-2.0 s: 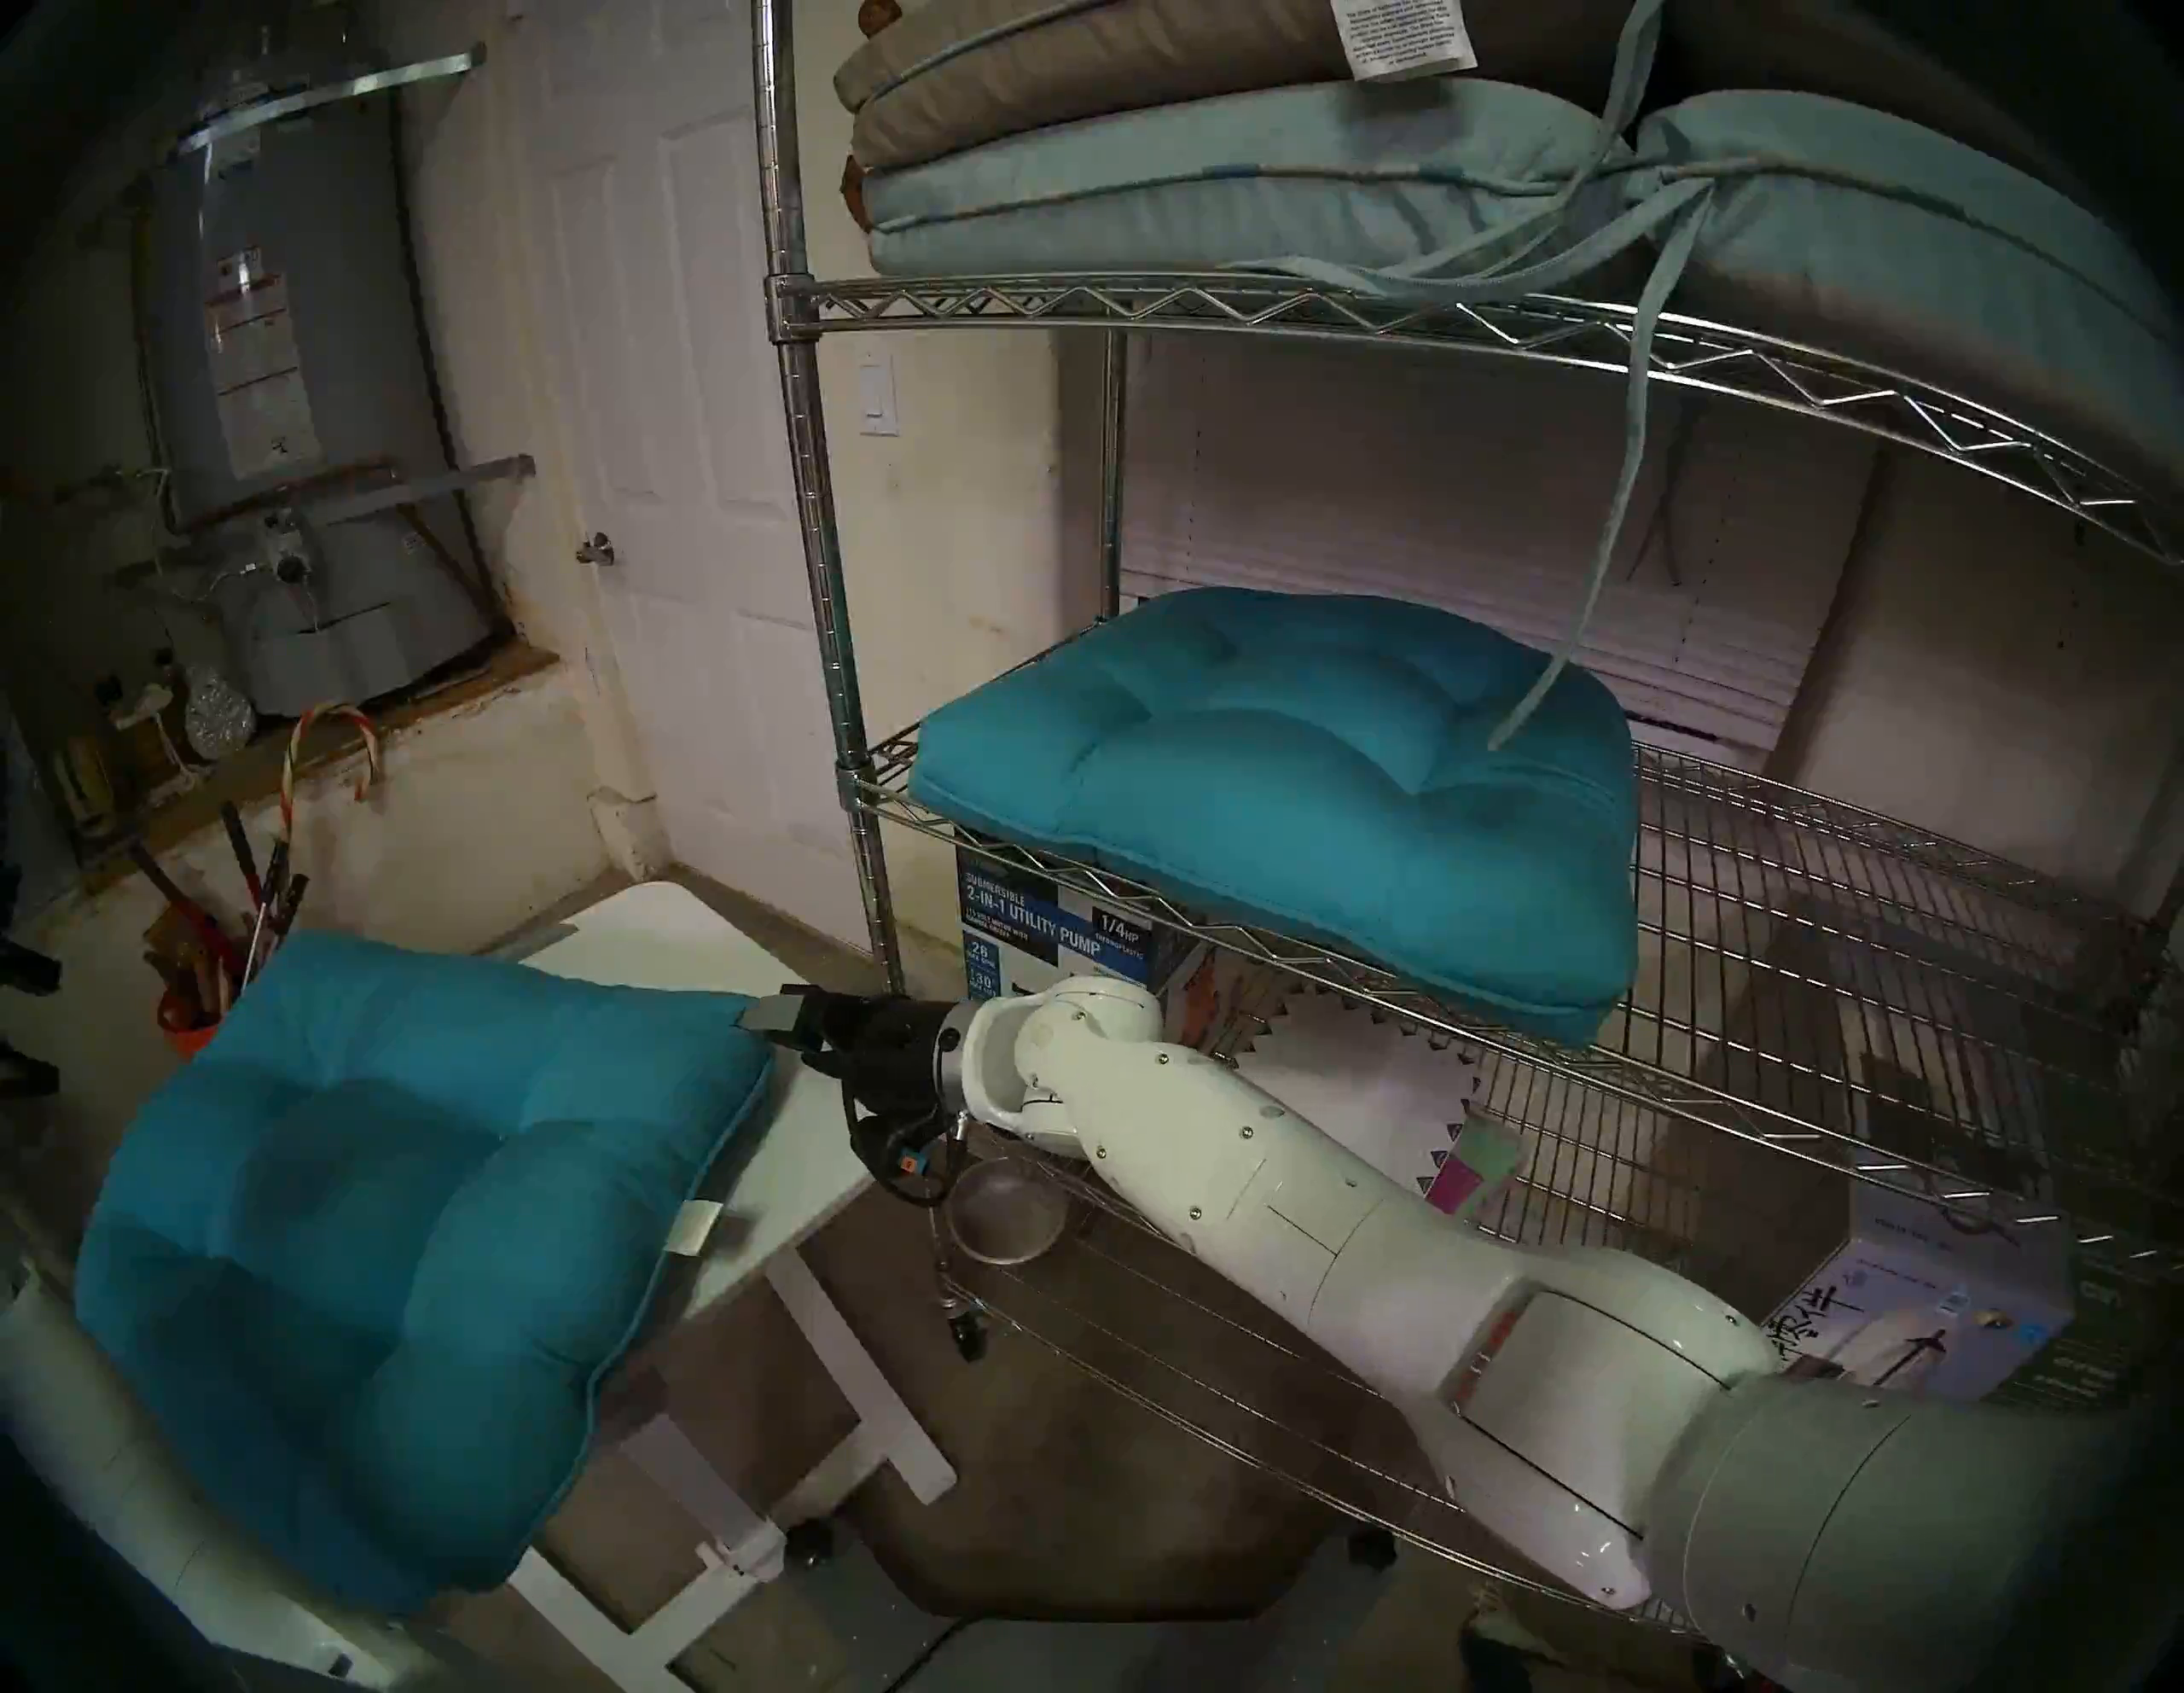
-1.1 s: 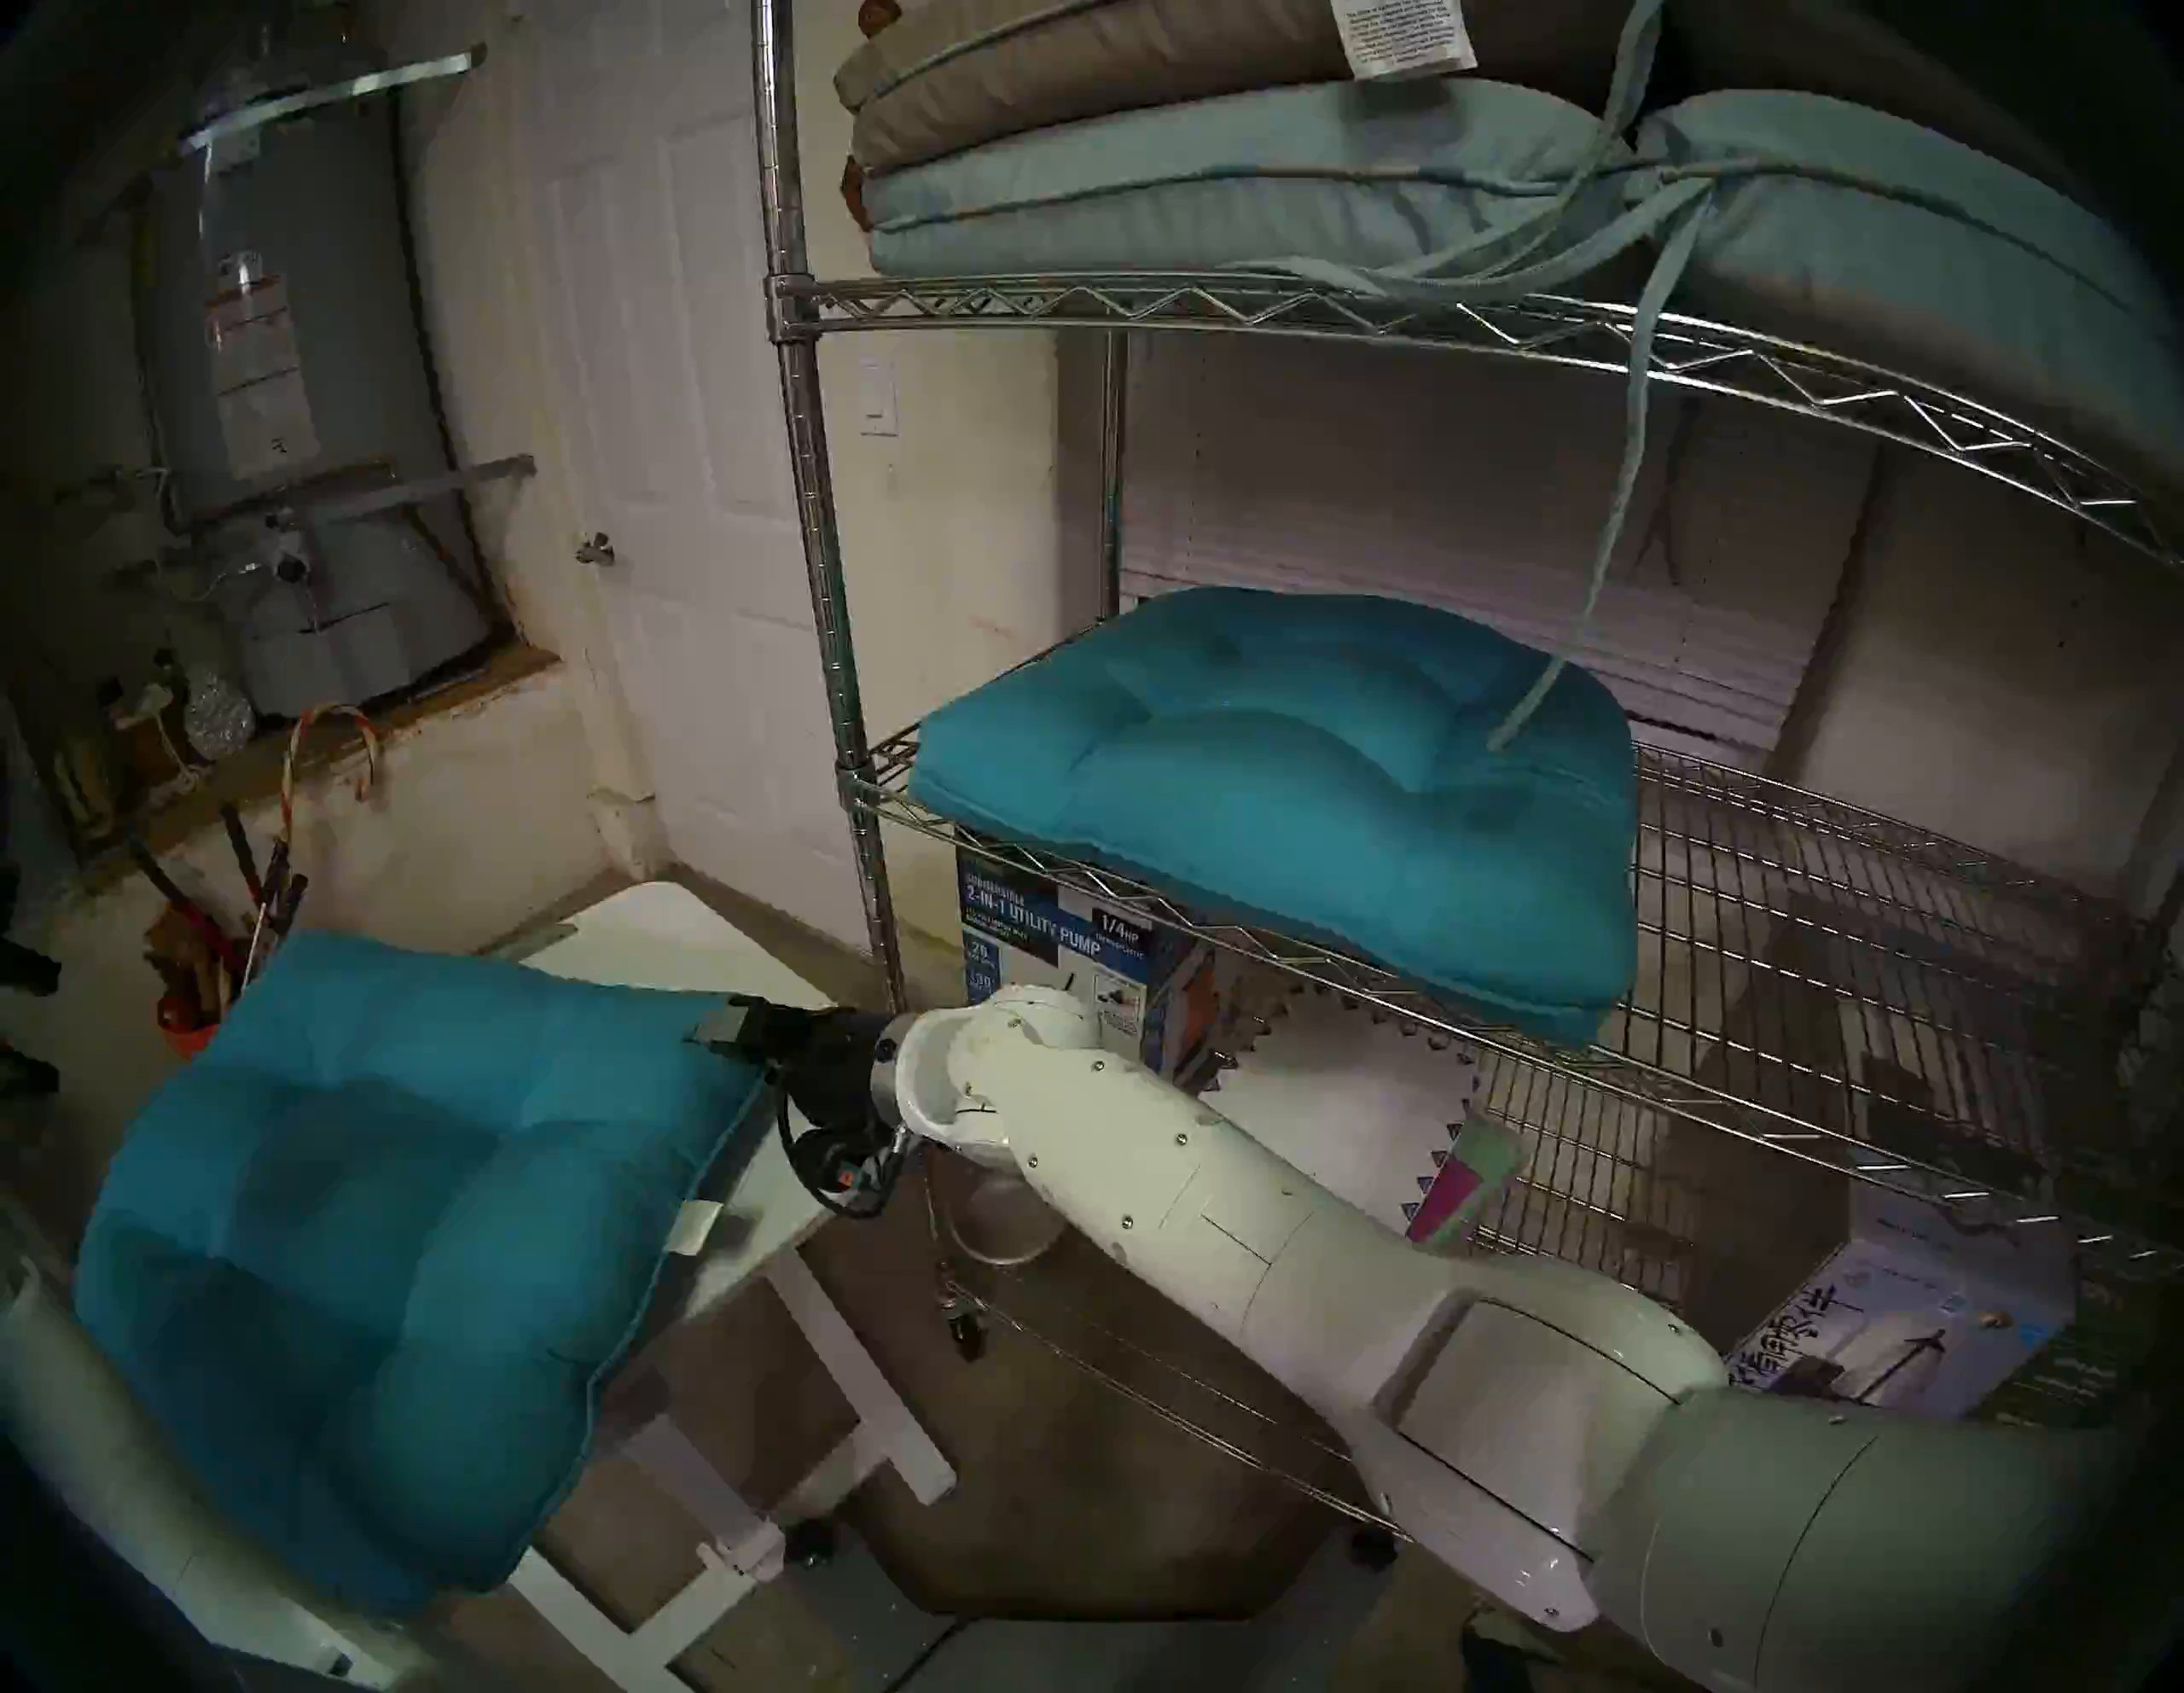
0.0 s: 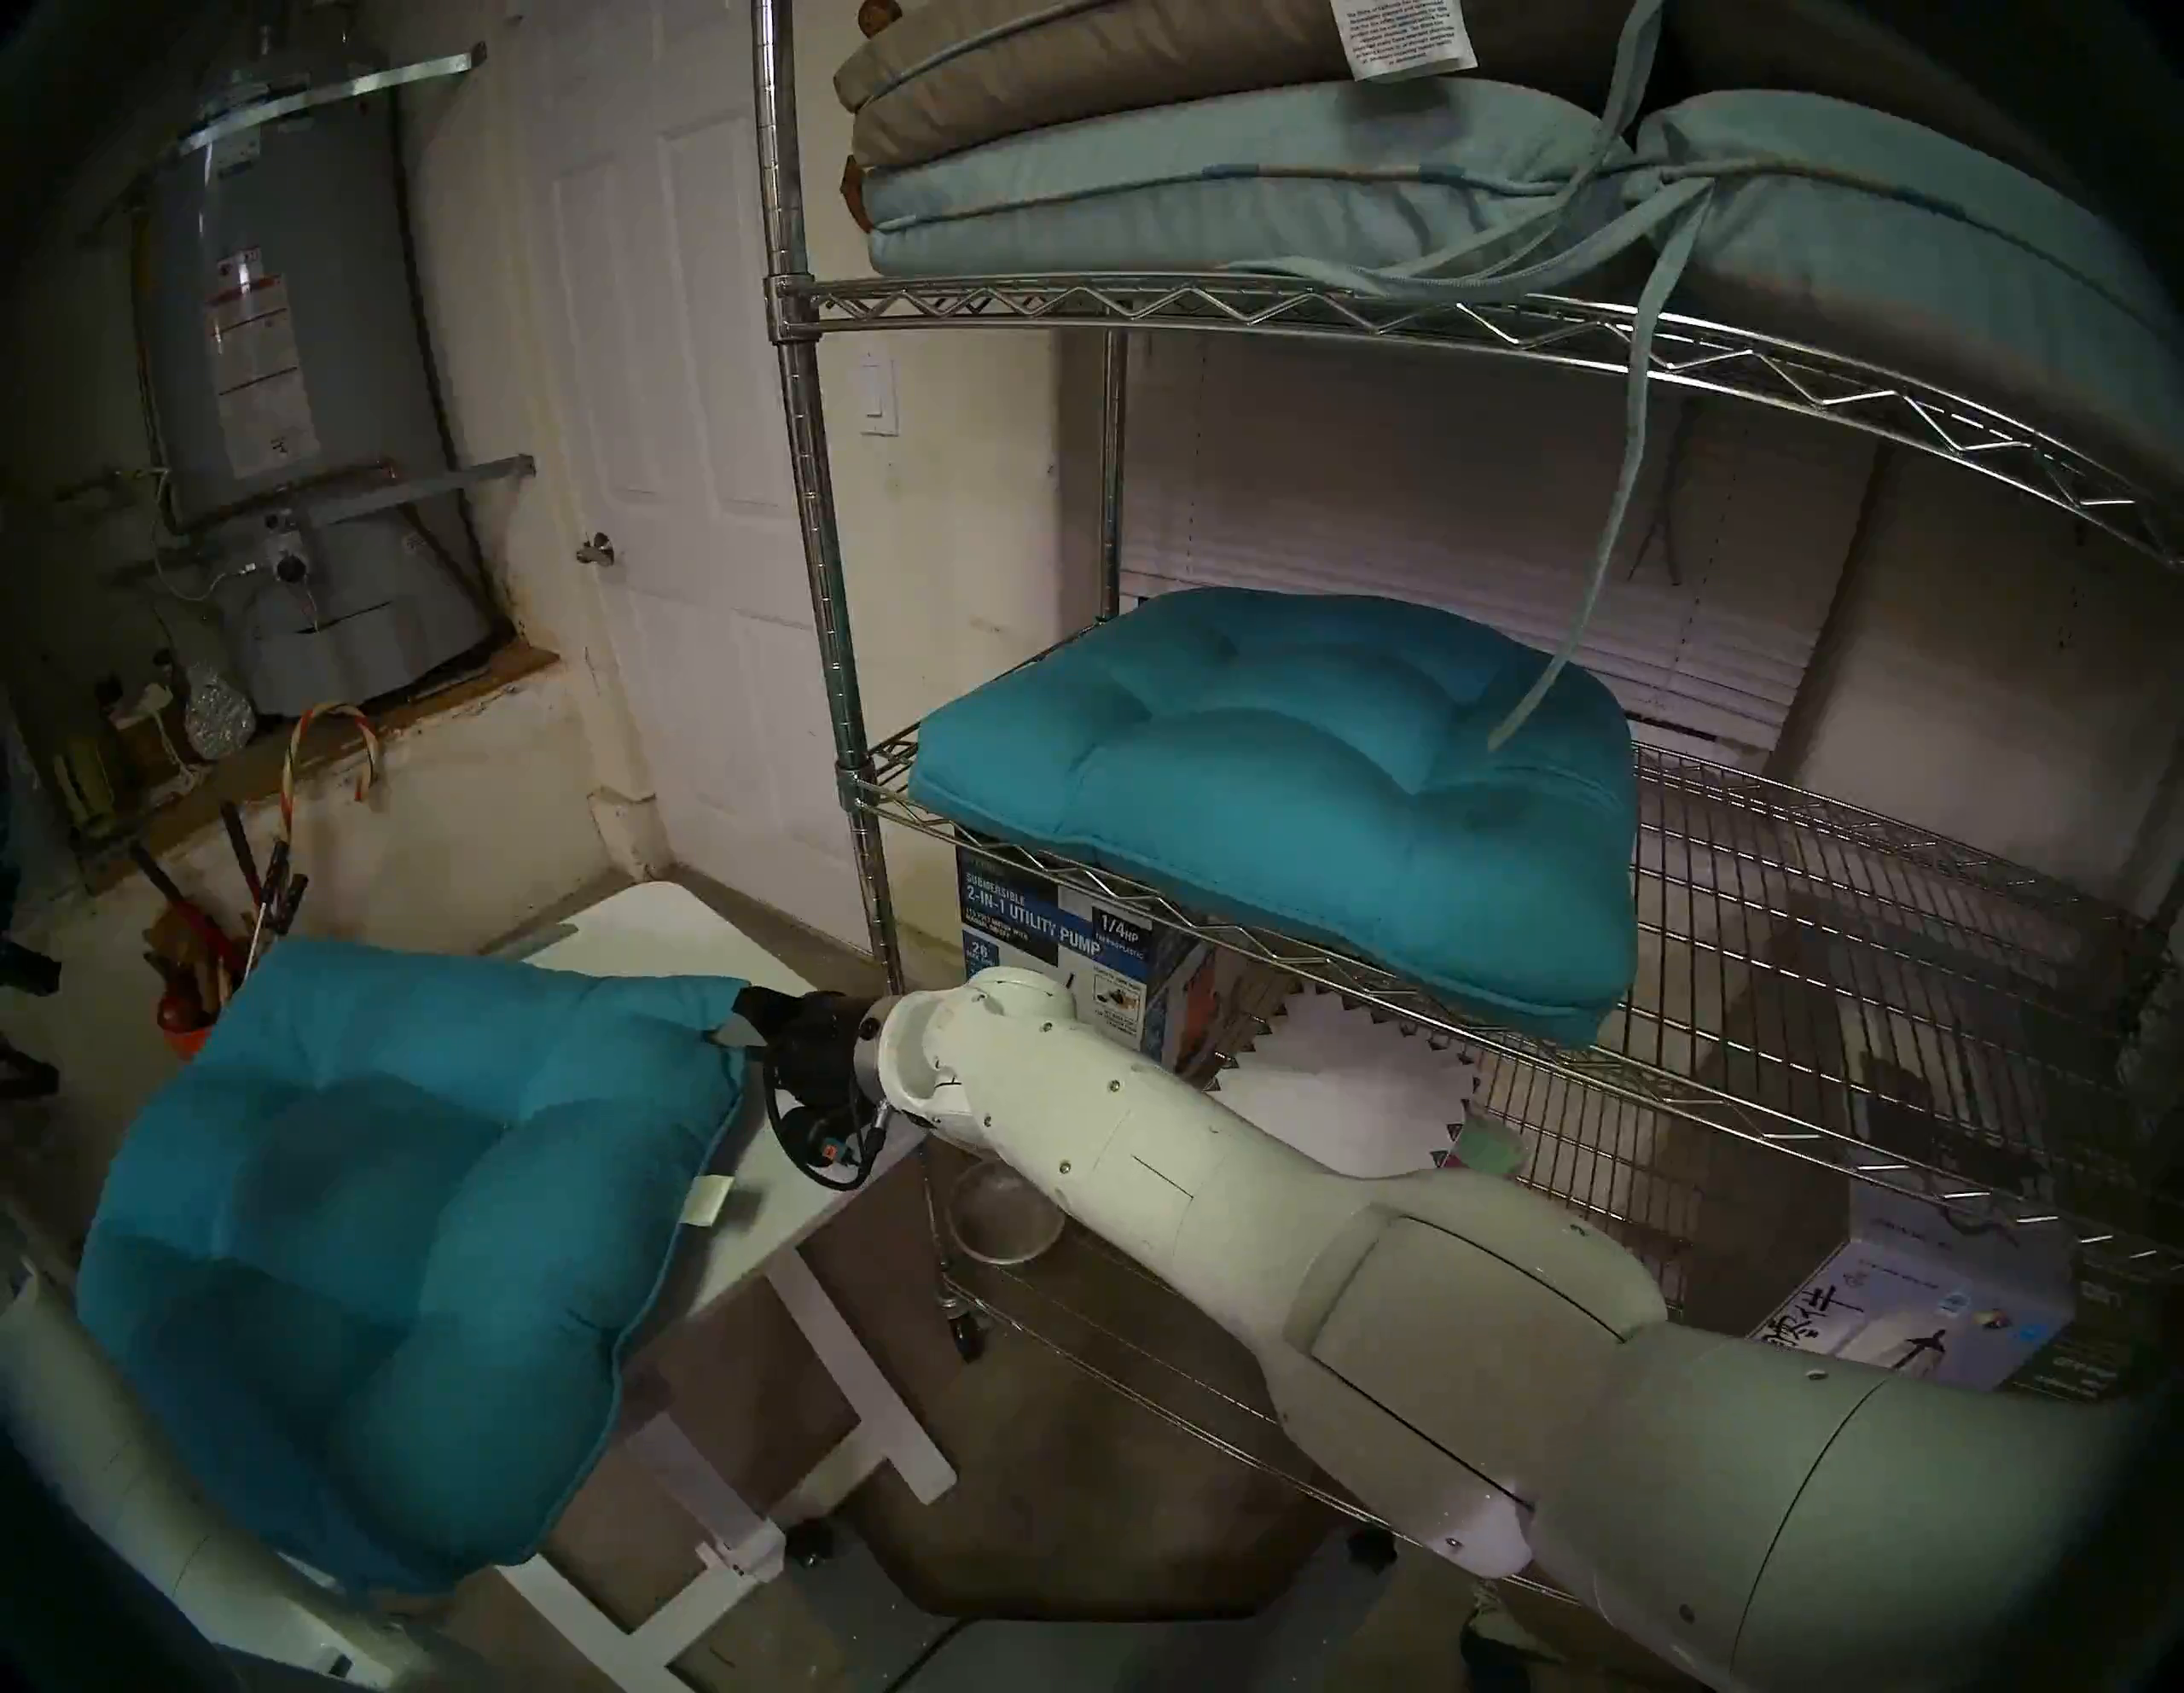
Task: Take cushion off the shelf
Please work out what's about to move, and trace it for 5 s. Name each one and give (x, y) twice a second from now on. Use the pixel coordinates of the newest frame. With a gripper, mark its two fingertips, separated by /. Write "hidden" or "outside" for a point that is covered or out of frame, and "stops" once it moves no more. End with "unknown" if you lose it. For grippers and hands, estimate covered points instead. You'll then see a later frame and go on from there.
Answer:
robot's right gripper: (719, 1034)/(721, 1035) (722, 1003)/(725, 1005) (725, 987)/(728, 988) (728, 976)/(731, 977) (735, 972)/(738, 973) (702, 940)/(782, 975) (653, 910)/(728, 956) (629, 887)/(699, 937) (690, 885)/(751, 935) (693, 859)/(747, 913) (722, 830)/(756, 894)

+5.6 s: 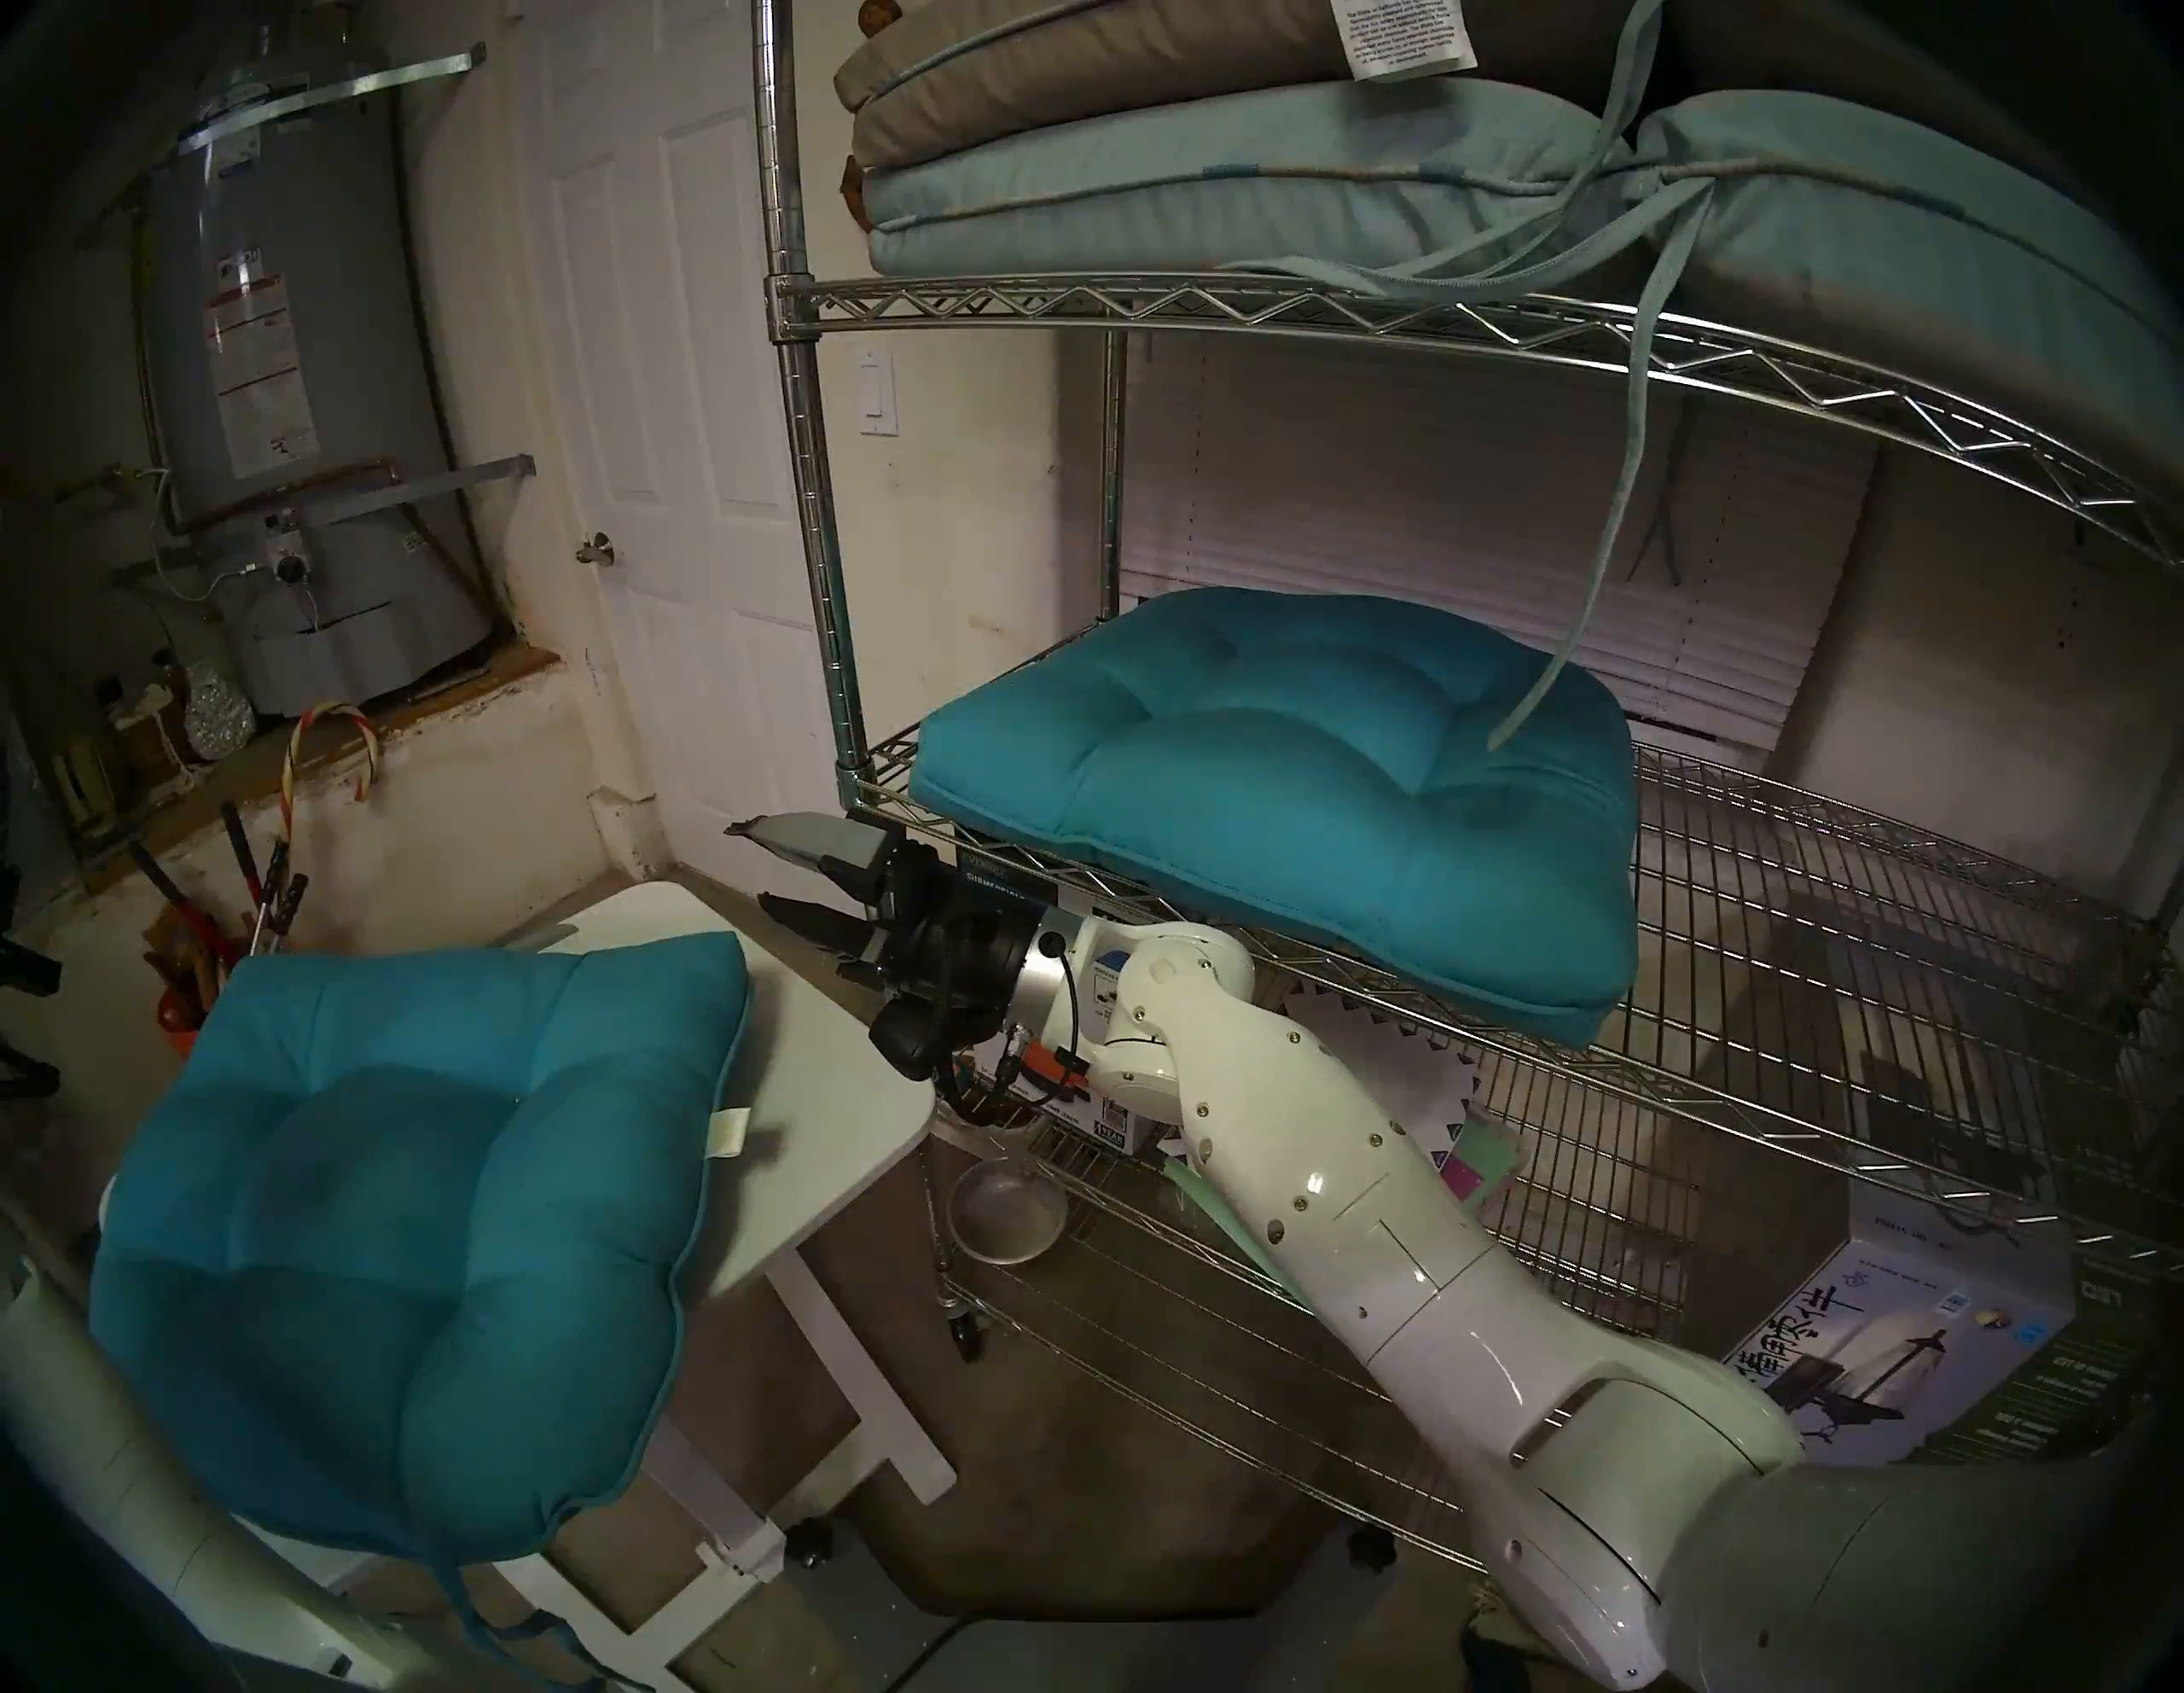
robot's left gripper: outside outside outside outside outside outside/(164, 730) (226, 617)/(329, 709) (180, 656)/(267, 734) (172, 684)/(247, 758) (259, 620)/(347, 710) (246, 585)/(334, 671)
robot's right gripper: (746, 821)/(763, 891) (812, 821)/(819, 889) (883, 833)/(885, 897) (932, 846)/(939, 910) (1060, 884)/(1076, 952) (1205, 906)/(1222, 985) (1283, 927)/(1295, 1015) (1207, 953)/(1228, 1044) (1107, 1001)/(1140, 1096) (1137, 1005)/(1177, 1100) (1145, 994)/(1185, 1088)

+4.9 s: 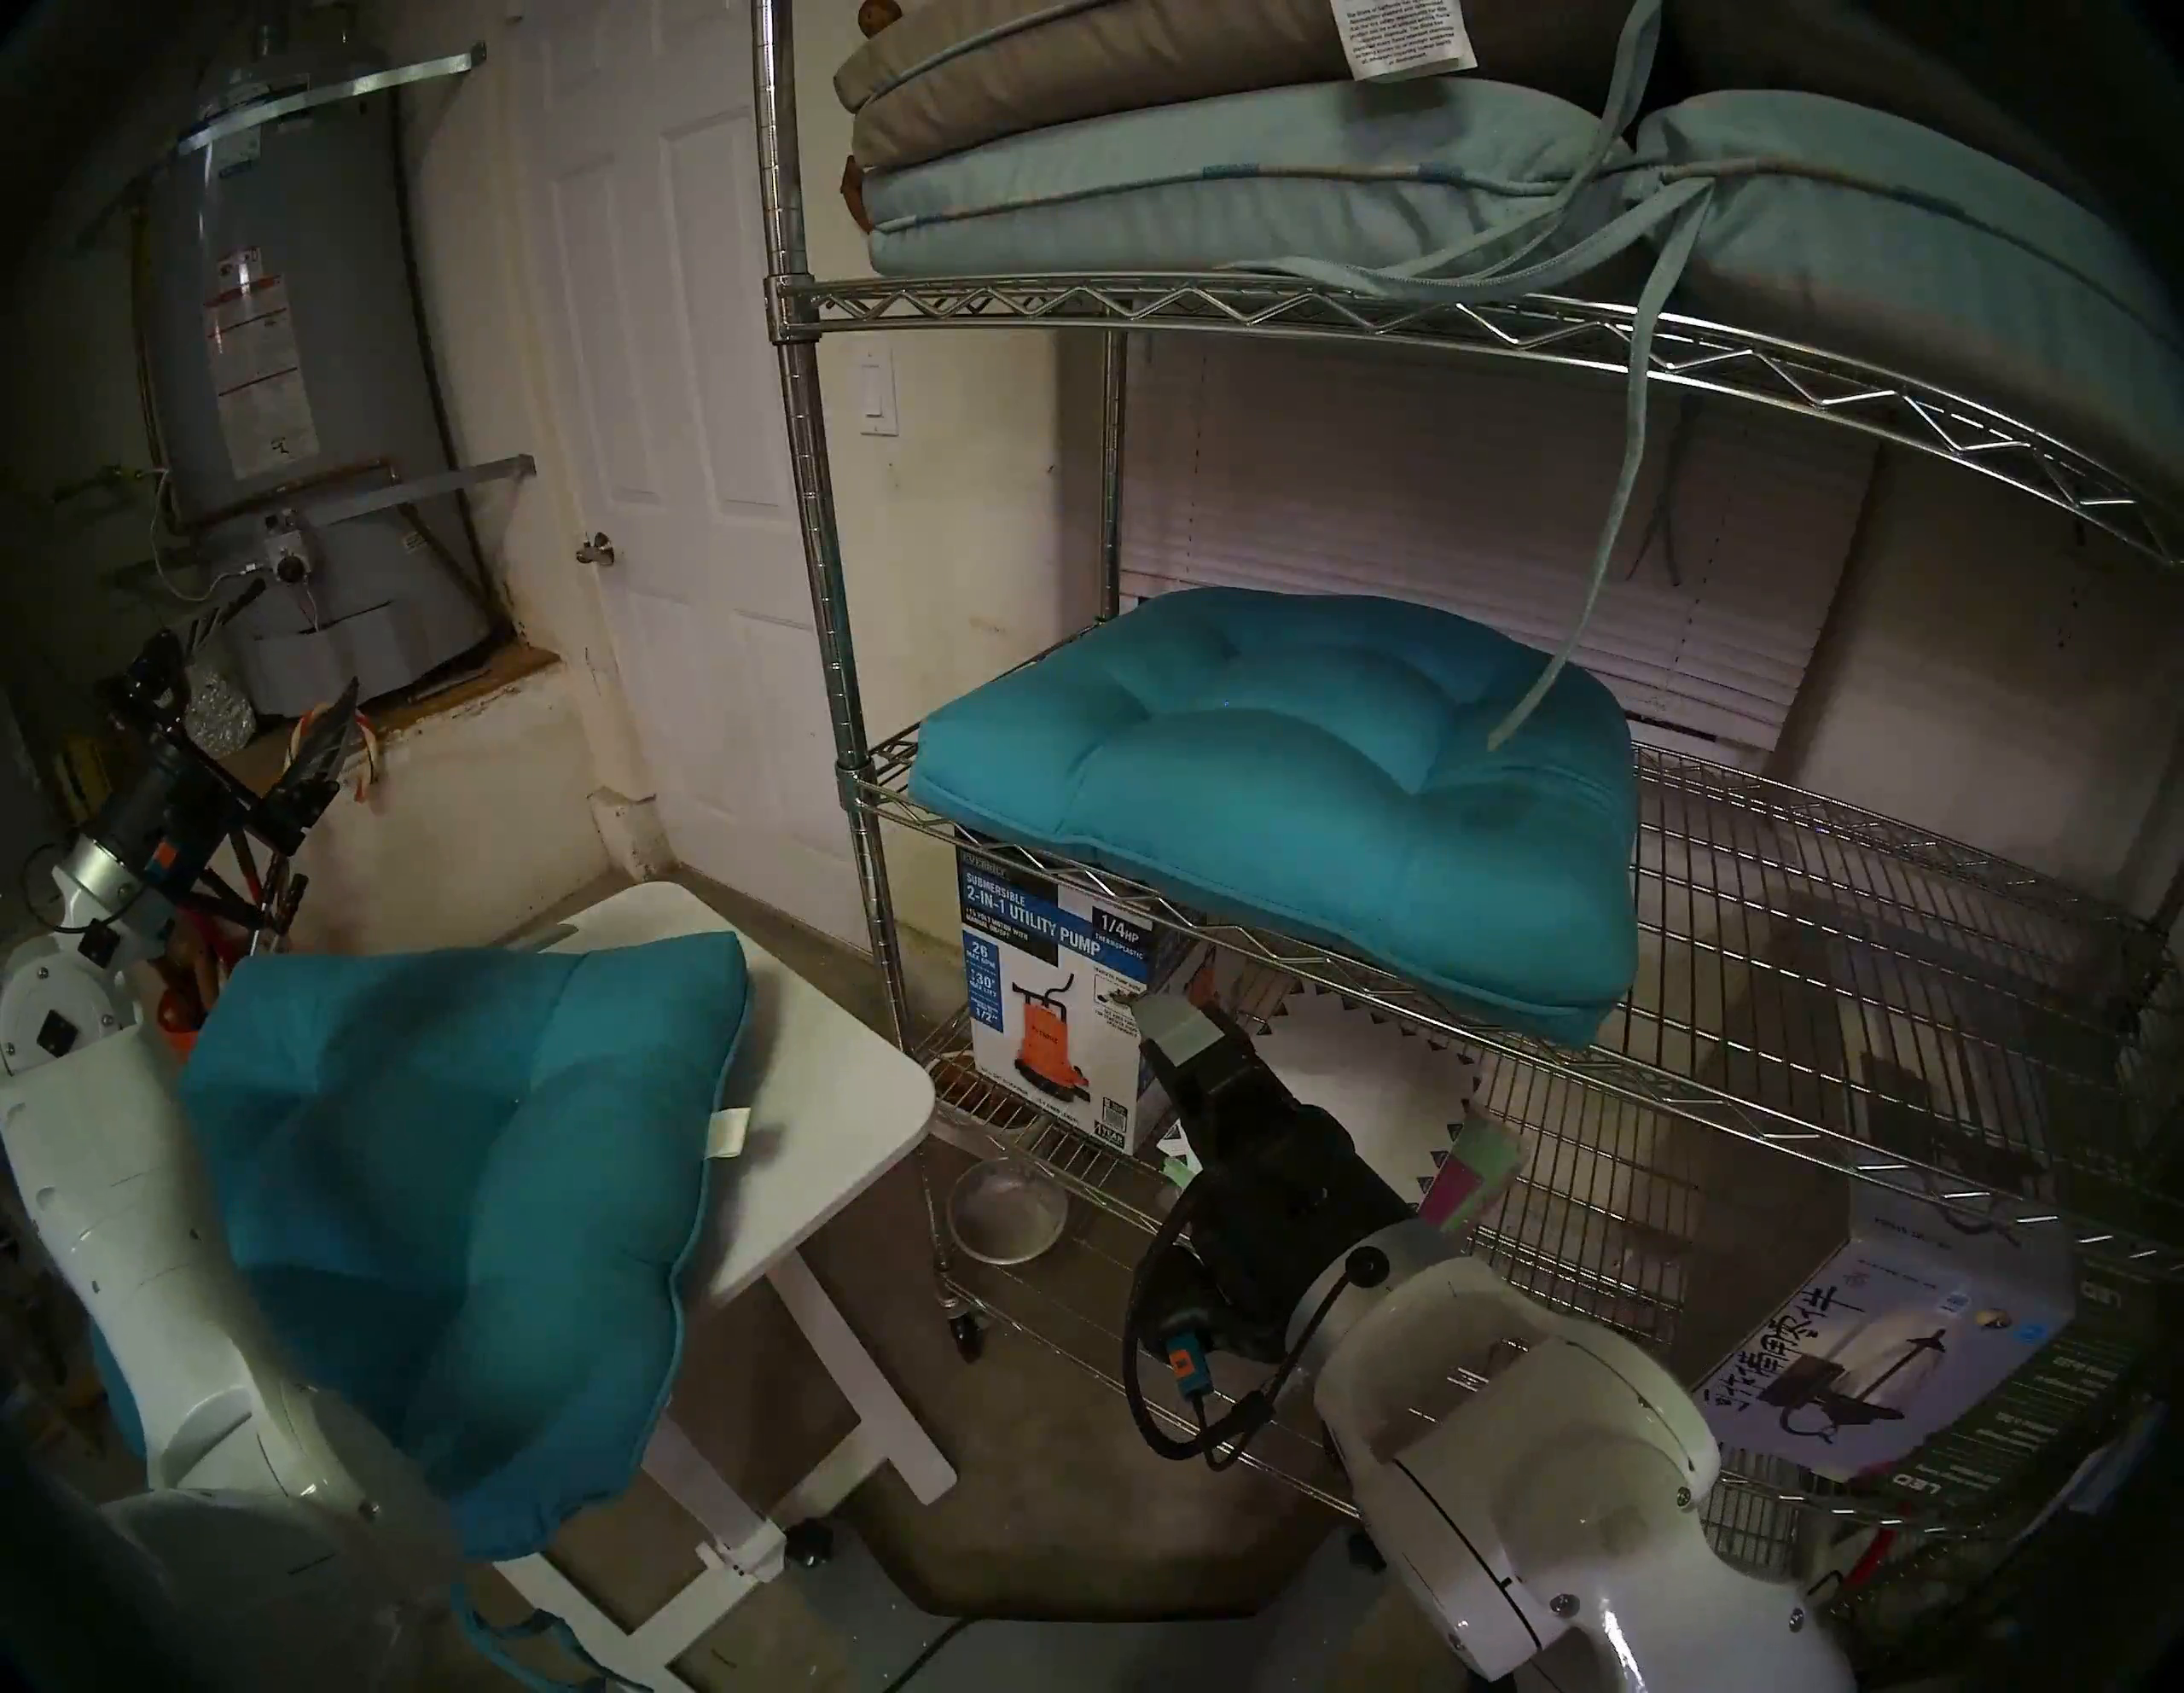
robot's left gripper: (248, 590)/(336, 676) (244, 571)/(330, 659) (246, 577)/(331, 667) (289, 588)/(377, 681) (383, 556)/(473, 660) (496, 584)/(582, 692) (609, 652)/(678, 760) (724, 687)/(775, 795) (794, 678)/(836, 785) (811, 658)/(852, 764) (844, 690)/(876, 794)
robot's right gripper: (1144, 996)/(1184, 1090) (1146, 993)/(1186, 1088) (1142, 995)/(1183, 1091) (1168, 984)/(1212, 1079) (1261, 982)/(1306, 1075) (1333, 965)/(1374, 1056) (1398, 959)/(1436, 1048) (1482, 957)/(1515, 1045) (1555, 962)/(1582, 1051) (1567, 957)/(1590, 1046) (1554, 949)/(1573, 1038)

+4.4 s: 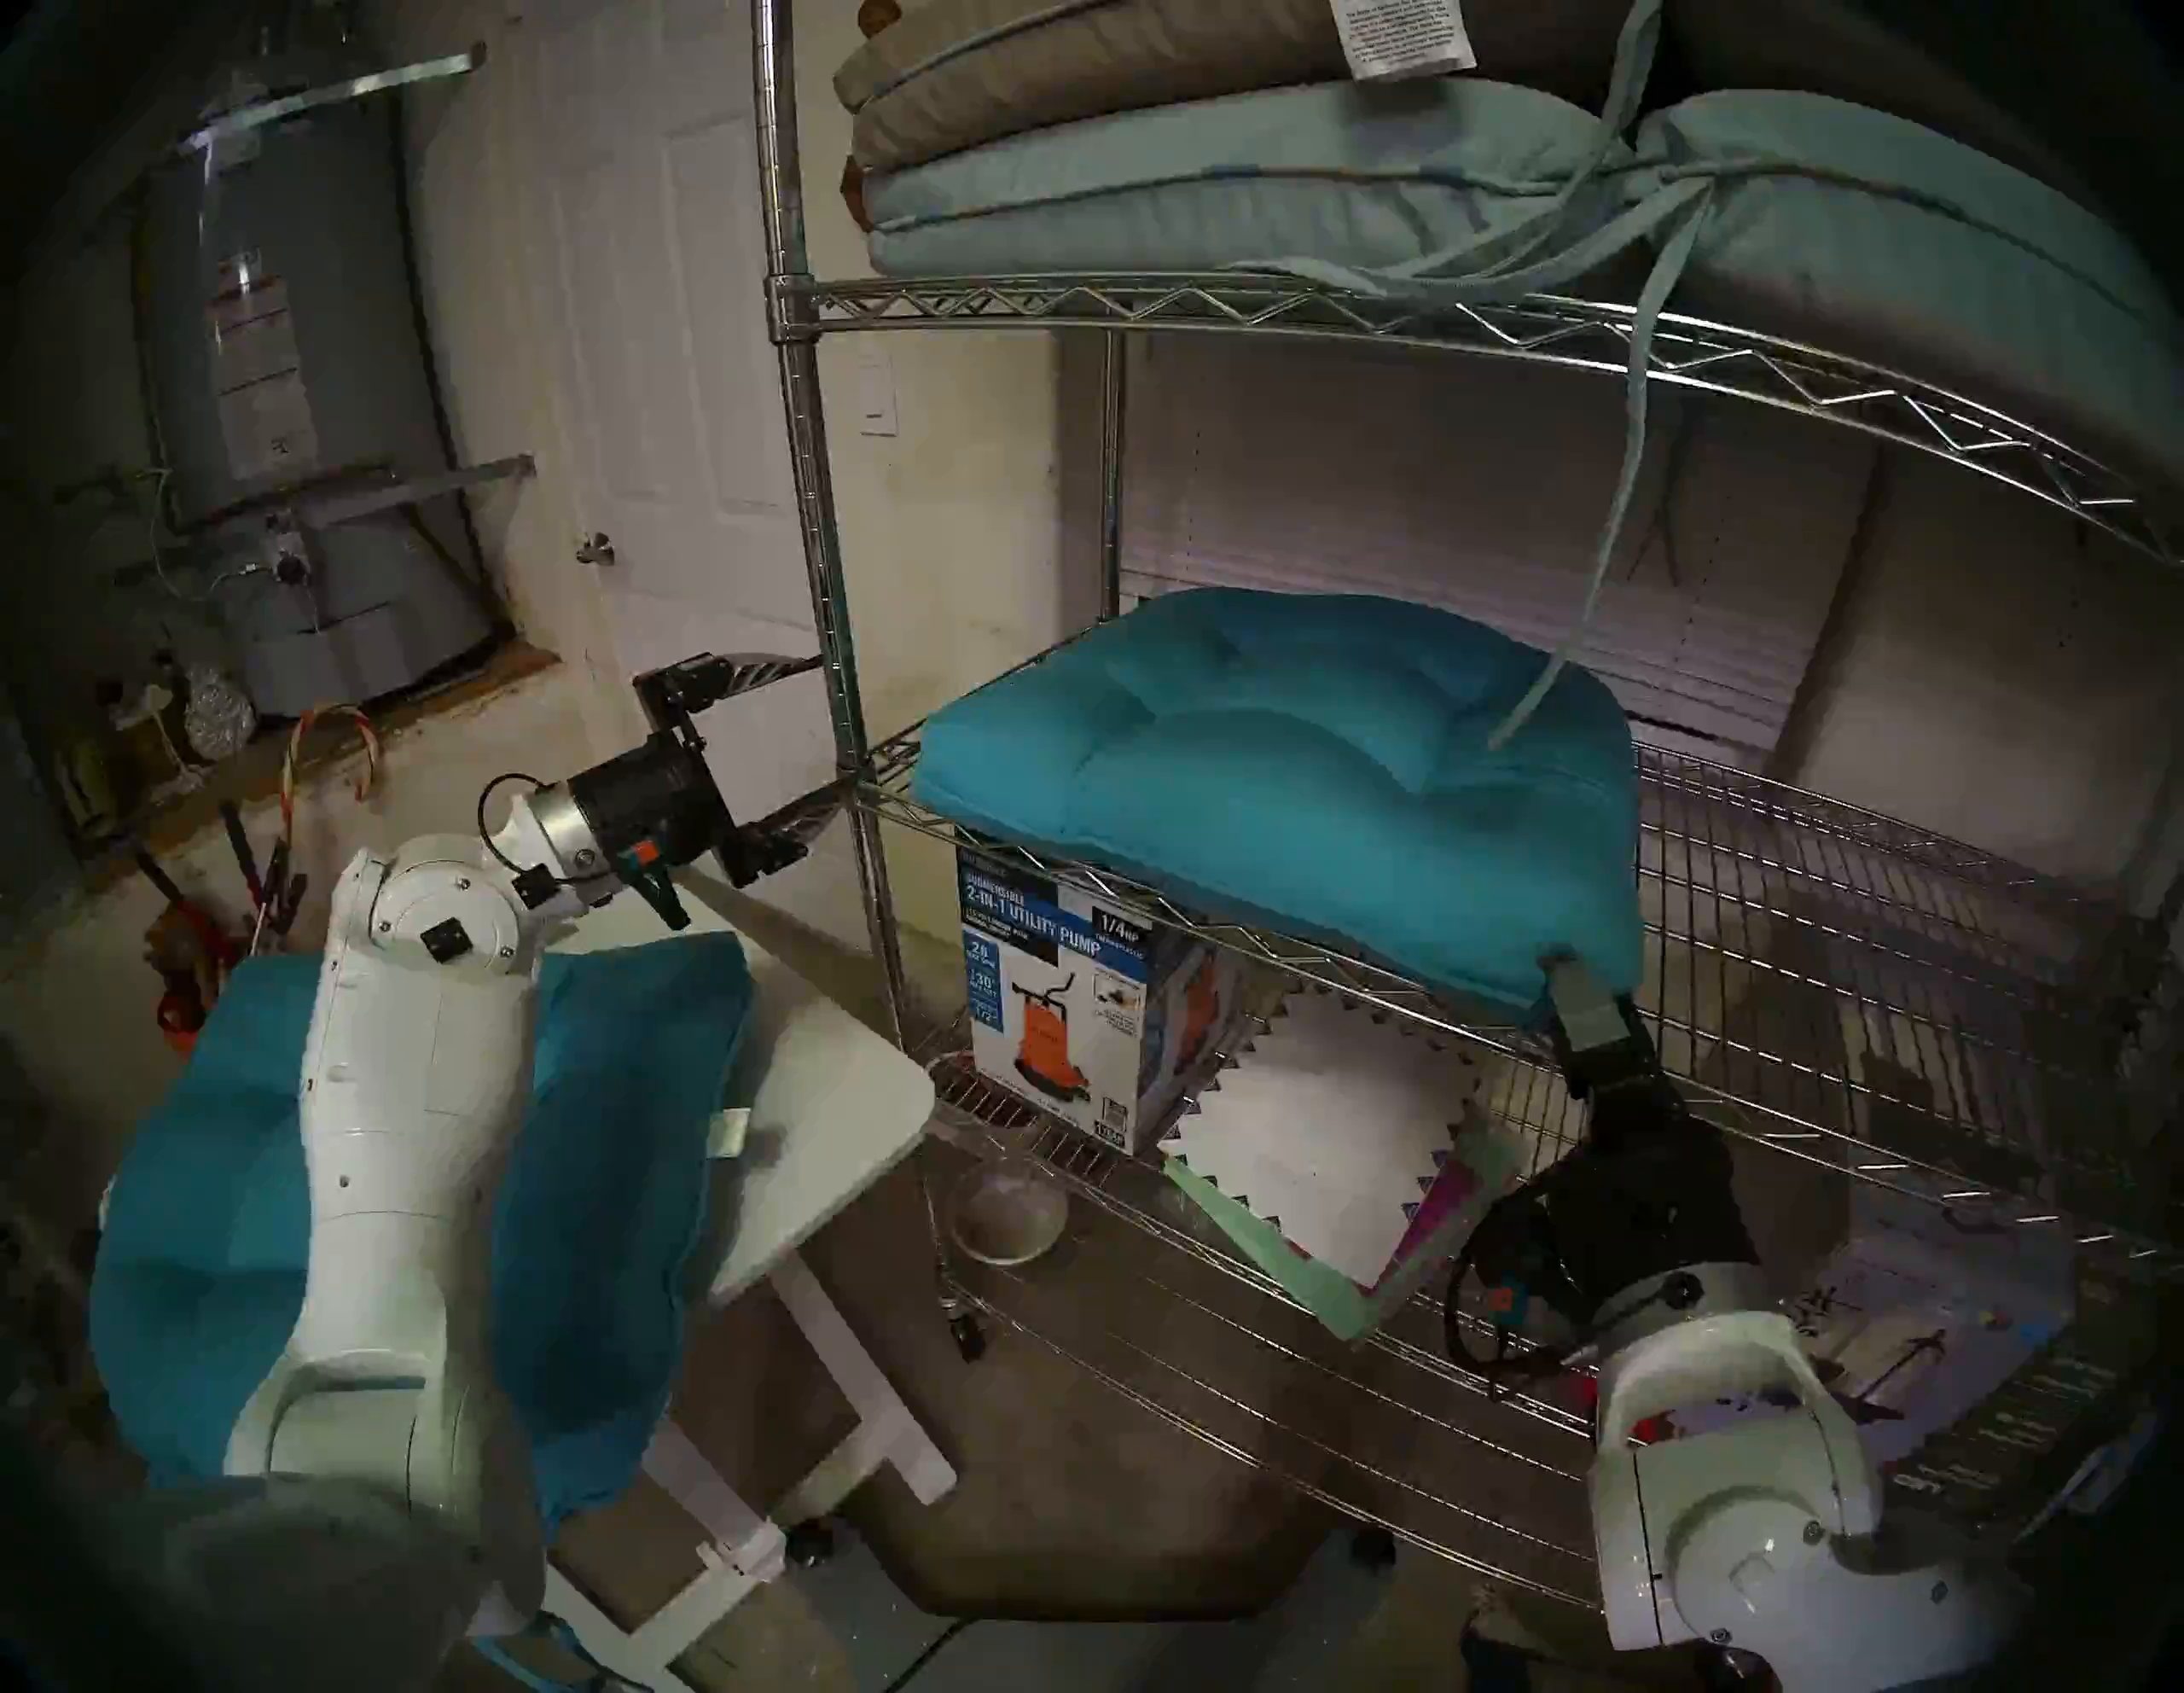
robot's left gripper: (811, 660)/(852, 767) (835, 683)/(869, 787) (877, 718)/(902, 821) (903, 736)/(922, 837) (900, 721)/(917, 821) (901, 700)/(917, 801) (920, 699)/(933, 799) (920, 693)/(933, 792) (918, 688)/(933, 787) (922, 688)/(936, 787) (925, 707)/(934, 767)
robot's right gripper: (1568, 958)/(1592, 1047) (1556, 955)/(1576, 1044) (1546, 938)/(1563, 1027) (1549, 938)/(1563, 1027) (1557, 943)/(1569, 1031) (1558, 949)/(1567, 1036) (1562, 954)/(1570, 1040) (1560, 947)/(1566, 1033) stops

